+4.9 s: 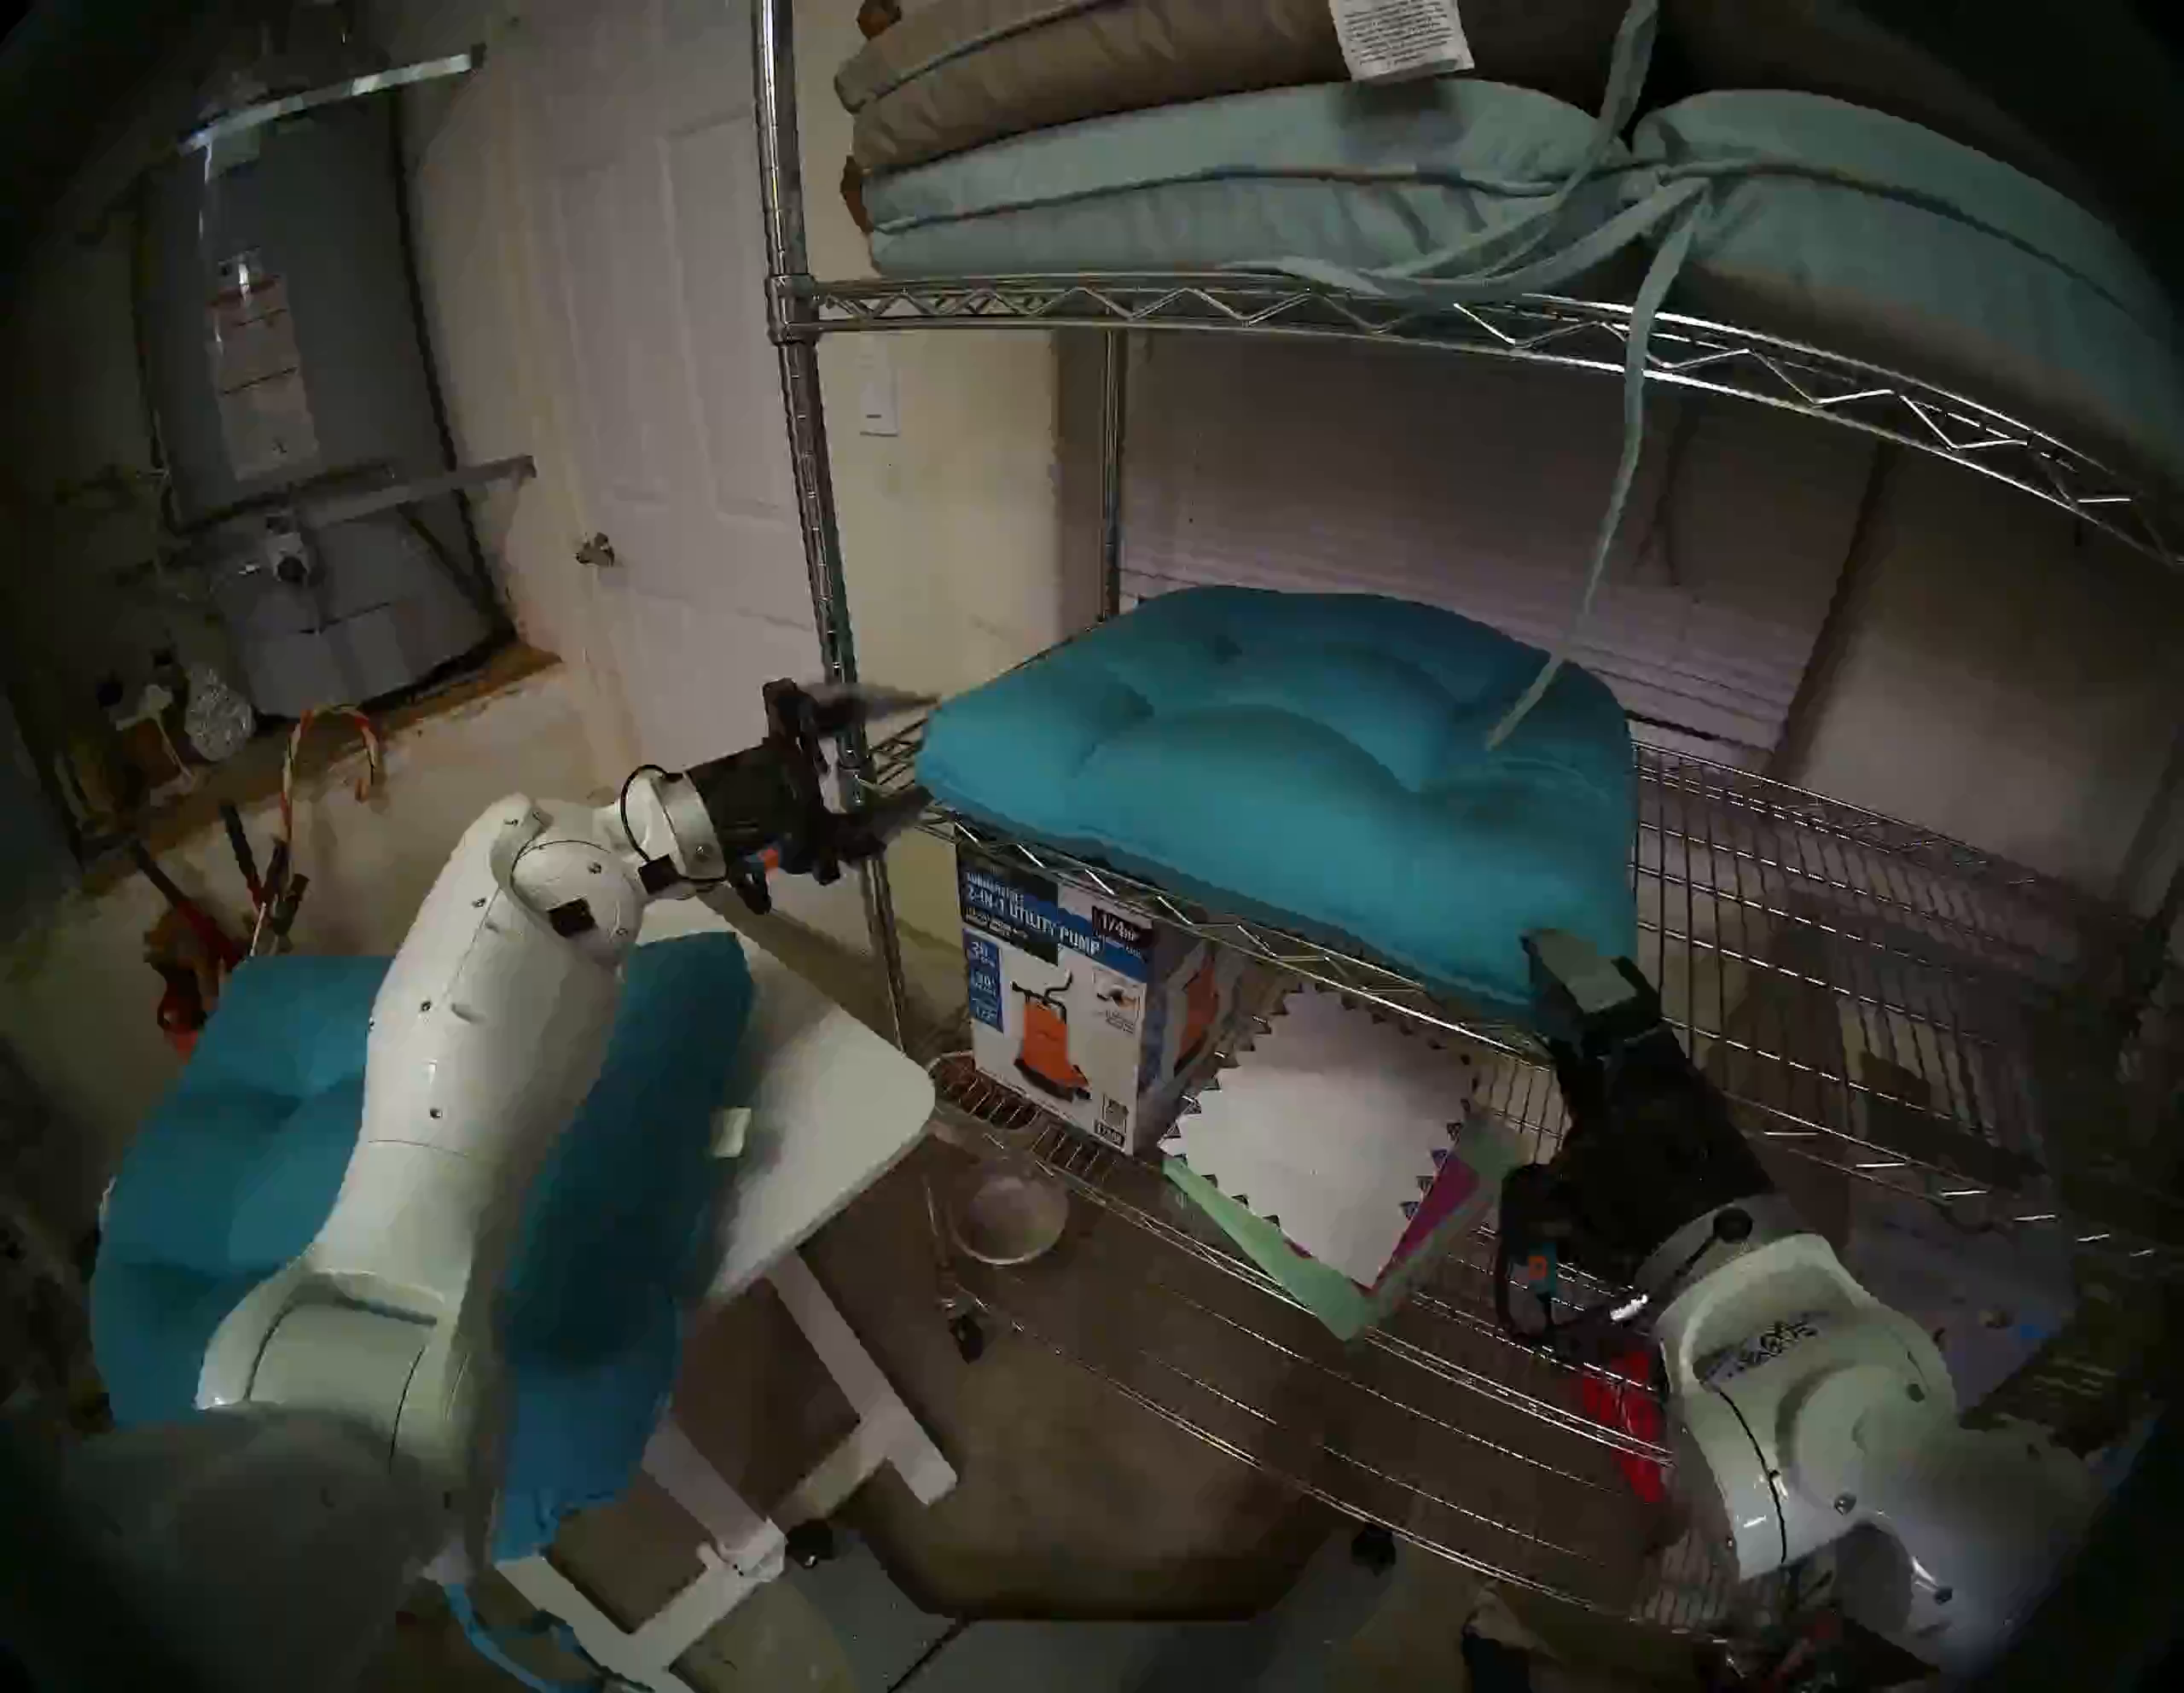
teal tufted cushion: (1310, 778) (1307, 781) (1297, 783) (1282, 790) (1260, 799) (1230, 816) (1216, 827) stops
robot's left gripper: (923, 687)/(938, 785) (923, 739)/(926, 747) (907, 747)/(910, 756) (877, 748)/(879, 757) (842, 764)/(844, 773) (787, 771)/(791, 780) (775, 784)/(778, 793) (719, 714)/(762, 814) (710, 711)/(756, 812) (699, 708)/(745, 810) (715, 742)/(756, 842)
robot's right gripper: (1540, 929)/(1550, 1020) (1539, 985)/(1542, 1009) (1533, 987)/(1536, 1009) (1532, 991)/(1536, 1013) (1527, 1011)/(1531, 1030) (1482, 1050)/(1482, 1052) (1492, 1094)/(1492, 1097) (1526, 1101)/(1530, 1165) (1529, 1096)/(1529, 1155) (1504, 1085)/(1500, 1149) (1490, 1061)/(1484, 1128)

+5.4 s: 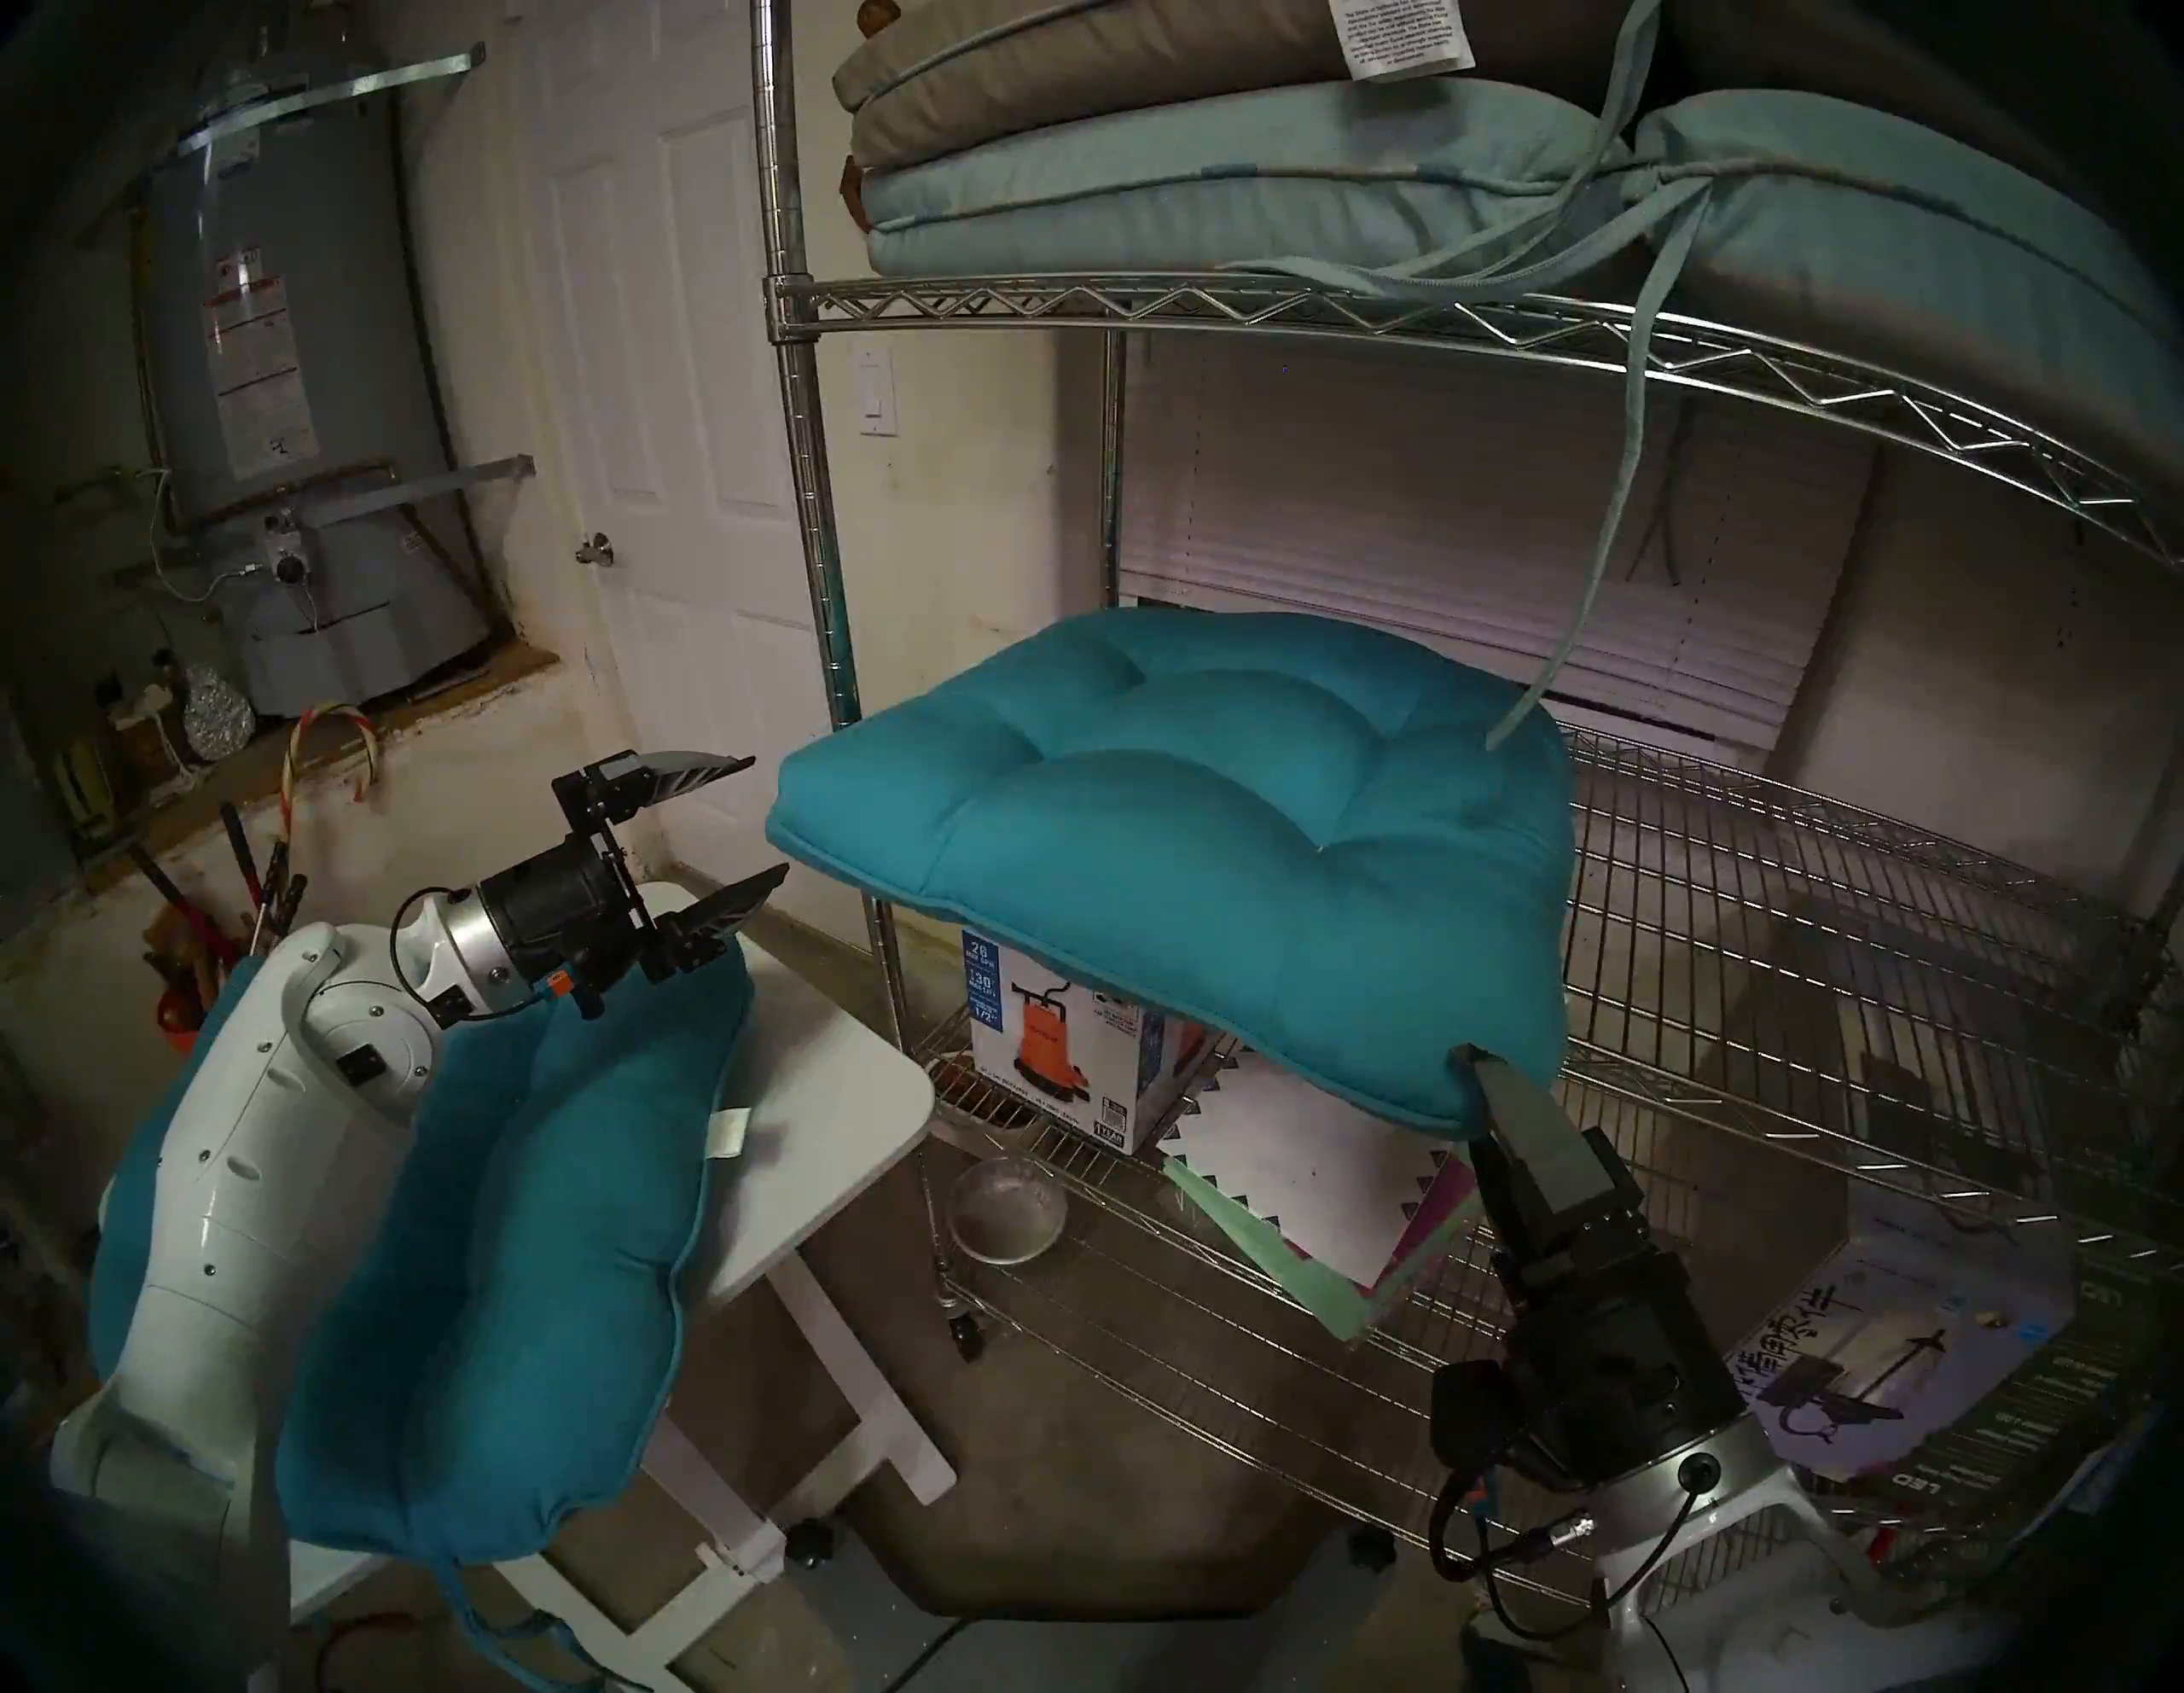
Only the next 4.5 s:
teal tufted cushion: (1208, 840) (1208, 840) (1208, 836) (1198, 827) (1181, 827) (1160, 834) (1138, 840) (1100, 847) (1050, 853) (1020, 857)
robot's left gripper: (741, 763)/(777, 863) (777, 757)/(806, 856) (776, 736)/(808, 834) (763, 725)/(798, 820) (775, 746)/(779, 754) (749, 752)/(753, 760) (705, 738)/(710, 746) (638, 701)/(644, 710) (559, 684)/(566, 693) (471, 670)/(480, 678)
robot's right gripper: (1483, 1052)/(1477, 1120) (1479, 1038)/(1473, 1109) (1457, 1023)/(1453, 1095) (1385, 998)/(1391, 1075) (1369, 1030)/(1371, 1038) (1366, 1038)/(1367, 1046) (1355, 1062)/(1355, 1068) (1333, 1090)/(1333, 1095) (1282, 1113)/(1283, 1118) (1203, 1151)/(1204, 1155)

